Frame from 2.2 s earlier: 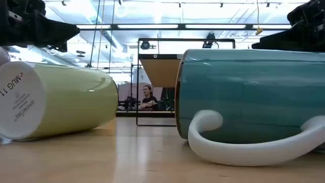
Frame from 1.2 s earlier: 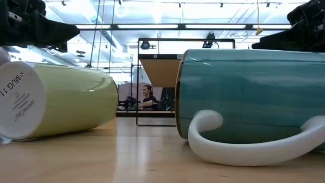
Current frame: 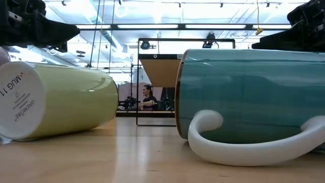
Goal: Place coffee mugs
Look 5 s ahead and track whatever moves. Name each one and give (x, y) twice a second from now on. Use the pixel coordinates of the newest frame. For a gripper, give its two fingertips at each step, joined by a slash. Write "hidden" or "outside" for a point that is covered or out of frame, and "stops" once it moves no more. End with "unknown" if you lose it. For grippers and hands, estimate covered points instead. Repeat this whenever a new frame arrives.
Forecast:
robot's left gripper: (80, 31)/(77, 29) (86, 34)/(84, 30) (86, 28)/(84, 17) (87, 29)/(90, 20) (90, 21)/(96, 15) (90, 44)/(98, 39) (90, 65)/(99, 63) (89, 85)/(98, 84) (87, 96)/(96, 96) (88, 98)/(96, 99) (90, 98)/(93, 98)

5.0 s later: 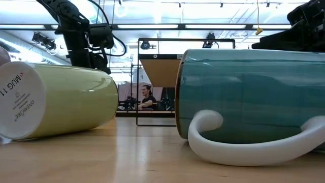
orange-yellow mug: (103, 106) (103, 106) (106, 98) (110, 79) (119, 48) (129, 13) (143, 32) (157, 51) hidden hidden hidden
robot's left gripper: (90, 98)/(93, 98) (91, 98)/(93, 98) (93, 92)/(95, 92) (94, 78)/(97, 77) (108, 35)/(110, 34) (117, 12)/(119, 11) (141, 27)/(142, 27) (148, 51)/(149, 50) (150, 60)/(151, 60) (151, 63)/(153, 63) (151, 63)/(153, 63)

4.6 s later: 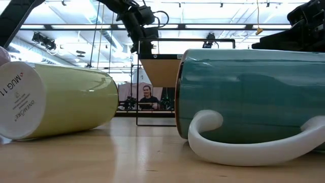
robot's left gripper: (151, 63)/(153, 63) (152, 63)/(154, 62) (152, 62)/(155, 61) (149, 53)/(152, 52) (133, 22)/(134, 19) (119, 35)/(120, 30) (122, 45)/(122, 41) stops
robot's right gripper: (258, 42)/(251, 47) (258, 42)/(251, 47) (258, 42)/(251, 47) (258, 41)/(252, 48) (259, 19)/(252, 30) (255, 32)/(252, 41) (262, 72)/(265, 76) (264, 91)/(268, 92) (259, 103)/(264, 102) (254, 112)/(259, 110) (252, 120)/(257, 117)

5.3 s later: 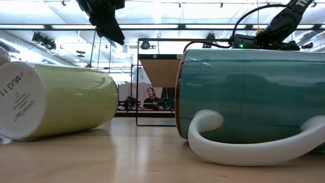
robot's right gripper: (251, 119)/(255, 117) (253, 119)/(254, 118) (250, 112)/(251, 112) (245, 92)/(246, 92) (238, 73)/(239, 74) (229, 68)/(230, 69) (235, 79)/(236, 81) (239, 86)/(239, 87) (239, 87)/(240, 89) stops

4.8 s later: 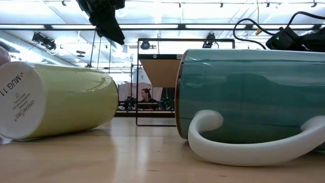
robot's right gripper: (238, 86)/(240, 91) (238, 84)/(240, 90) (232, 50)/(231, 58) outside outside (225, 35)/(227, 39) (244, 71)/(245, 73) (247, 87)/(246, 86) (249, 94)/(248, 93) (250, 94)/(249, 93) (248, 76)/(247, 76)

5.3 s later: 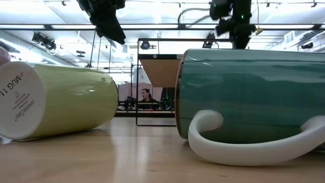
dark green mug: hidden (218, 43) (206, 43) (202, 49) (199, 50) (194, 51) (188, 53) (183, 57) (182, 58) (183, 60) (184, 63)
robot's right gripper: (238, 58)/(238, 58) (223, 38)/(222, 39) (211, 41)/(210, 41) (207, 47)/(206, 47) (207, 47)/(206, 48) (205, 46)/(202, 48) (199, 46)/(197, 47) (194, 48)/(194, 49) (192, 48)/(192, 49) (191, 51)/(191, 52) (192, 53)/(192, 53)

